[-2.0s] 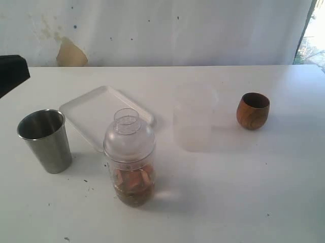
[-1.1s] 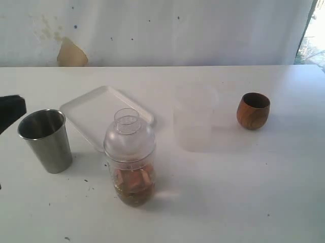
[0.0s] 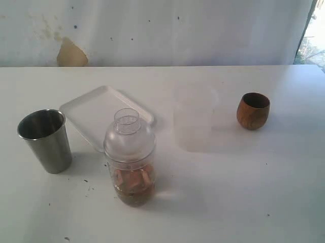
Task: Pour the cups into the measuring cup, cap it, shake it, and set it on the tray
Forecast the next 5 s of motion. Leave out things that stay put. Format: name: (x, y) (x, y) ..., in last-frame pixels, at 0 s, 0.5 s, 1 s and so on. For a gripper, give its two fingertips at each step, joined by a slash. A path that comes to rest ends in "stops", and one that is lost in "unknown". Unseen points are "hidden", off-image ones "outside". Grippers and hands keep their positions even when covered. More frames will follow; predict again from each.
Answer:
robot's right gripper: outside outside outside outside outside outside outside outside outside outside (206, 151)/(244, 106)

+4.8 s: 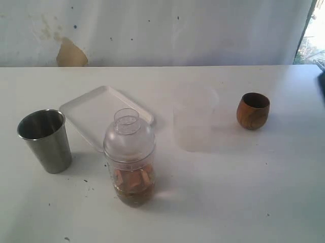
clear plastic shaker with lid: (130, 158) (130, 158) (130, 158) (130, 157) (131, 155) (127, 154) (126, 149) (129, 119) (129, 92) (121, 96) (132, 86)
robot's right gripper: (308, 78)/outside (171, 189)/(198, 139) (138, 185)/(163, 143) (115, 182)/(139, 141) (112, 182)/(135, 143) (103, 184)/(127, 144) (105, 173)/(127, 143) (104, 166)/(127, 139) (100, 105)/(132, 86) (99, 117)/(133, 93) (105, 114)/(139, 93)

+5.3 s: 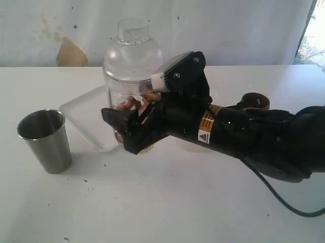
clear plastic shaker with lid: (134, 87) (146, 78) (212, 55) (279, 39) (279, 67) (276, 61) (266, 70) (254, 67) (248, 68) (247, 70) (247, 71)
robot's right gripper: (100, 116)/(134, 91) (113, 106)/(147, 82) (169, 75)/(204, 55) (245, 58)/(285, 42) (257, 88)/(291, 65) (257, 79)/(287, 51) (249, 88)/(272, 57) (240, 85)/(256, 51) (244, 85)/(253, 49) (247, 85)/(249, 49) (249, 85)/(247, 49)

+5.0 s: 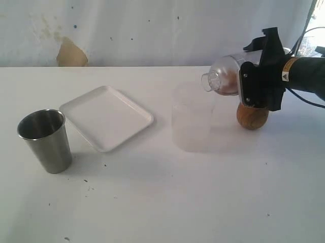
clear plastic shaker with lid: (247, 71) (246, 67) (246, 64) (246, 53) (247, 45) (248, 42) (249, 40) (250, 38) (249, 36) (249, 34) (248, 32)
robot's right gripper: (249, 85)/(247, 49) (248, 79)/(245, 44) (247, 76)/(243, 41) (249, 63)/(244, 27) (250, 52)/(245, 15) (252, 54)/(246, 17) (254, 53)/(246, 17) (254, 50)/(245, 15) (254, 46)/(243, 12) (251, 42)/(241, 8) (250, 40)/(240, 5)

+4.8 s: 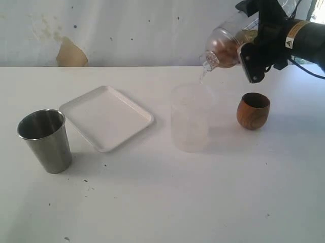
clear plastic shaker with lid: (248, 32) (247, 31) (247, 31) (246, 30) (247, 29) (247, 29) (246, 29) (246, 29) (236, 30) (232, 35) (232, 35)
robot's right gripper: (250, 40)/(240, 6) (249, 39)/(239, 4) (249, 38)/(239, 4) (248, 37)/(239, 2) (249, 36)/(238, 2) (250, 35)/(236, 3) (251, 33)/(235, 3) (250, 33)/(234, 3) (240, 35)/(224, 4) (237, 37)/(217, 12) (237, 37)/(217, 12)

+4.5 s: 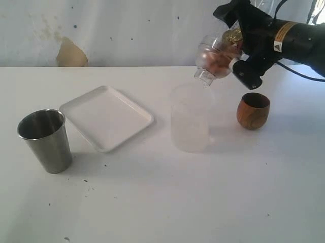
clear plastic shaker with lid: (232, 35) (232, 35) (232, 35) (232, 35) (227, 16) (204, 7) (127, 41) (98, 70) (100, 89) (100, 96) (100, 100)
robot's right gripper: (237, 37)/(217, 12) (237, 37)/(217, 12) (236, 37)/(217, 12) (236, 37)/(217, 11) (212, 38)/(241, 10) outside/(204, 3) (92, 62)/(121, 51) (73, 103)/(101, 84) (81, 109)/(108, 93) (81, 113)/(107, 97) (77, 112)/(107, 93)

